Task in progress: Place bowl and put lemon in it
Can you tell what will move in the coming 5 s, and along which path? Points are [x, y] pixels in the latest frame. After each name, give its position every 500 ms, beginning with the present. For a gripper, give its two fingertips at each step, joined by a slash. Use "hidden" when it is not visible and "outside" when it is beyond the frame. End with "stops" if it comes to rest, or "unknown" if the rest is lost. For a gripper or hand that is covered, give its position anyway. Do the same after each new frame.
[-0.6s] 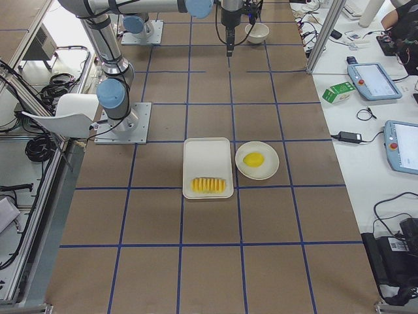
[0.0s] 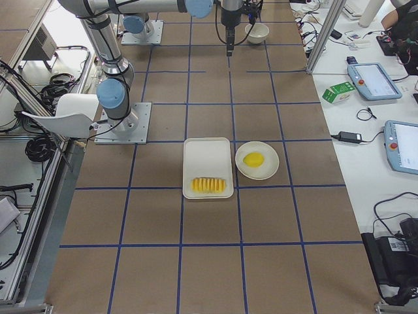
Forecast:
white bowl: [257, 33] [257, 33] [257, 33] hidden hidden [256, 33] [256, 32] [255, 31] [254, 31] hidden [231, 62]
yellow lemon: [253, 160] [253, 160] [253, 160] [253, 160] [253, 160] [253, 158] [252, 154] [250, 149] [245, 137] [232, 109] [227, 93]
left gripper: [229, 56]/[229, 53] [233, 68]/[233, 64] [237, 81]/[237, 77] [250, 116]/[251, 110] [258, 139]/[260, 133] [263, 155]/[265, 148] [261, 154]/[263, 147] [258, 153]/[260, 145] [252, 143]/[254, 135] [239, 117]/[241, 109] [234, 100]/[235, 93]
right gripper: [251, 24]/[253, 23] [252, 25]/[254, 23] [252, 25]/[254, 24] [253, 28]/[255, 26] [254, 29]/[256, 27] [254, 30]/[256, 28] [253, 29]/[255, 27] [252, 28]/[254, 26] [248, 31]/[250, 30] [236, 47]/[238, 46] [230, 54]/[232, 52]

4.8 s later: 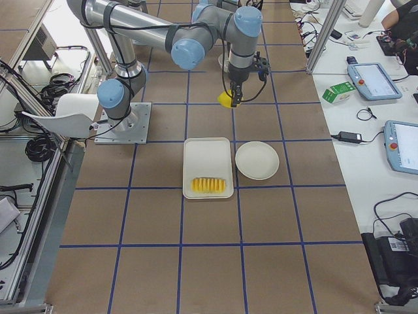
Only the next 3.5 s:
yellow lemon: [227, 99] [228, 77] [228, 55] [229, 47] [230, 53] [232, 59] [232, 61] [233, 64]
left gripper: [234, 107]/[236, 99] [233, 84]/[234, 77] [231, 62]/[232, 55] [232, 53]/[232, 47] [234, 58]/[234, 52] [236, 63]/[236, 57] [235, 60]/[235, 54] [235, 56]/[235, 51]
right gripper: [230, 57]/[232, 56] [230, 47]/[232, 45] [230, 36]/[232, 35] [231, 31]/[233, 30] stops

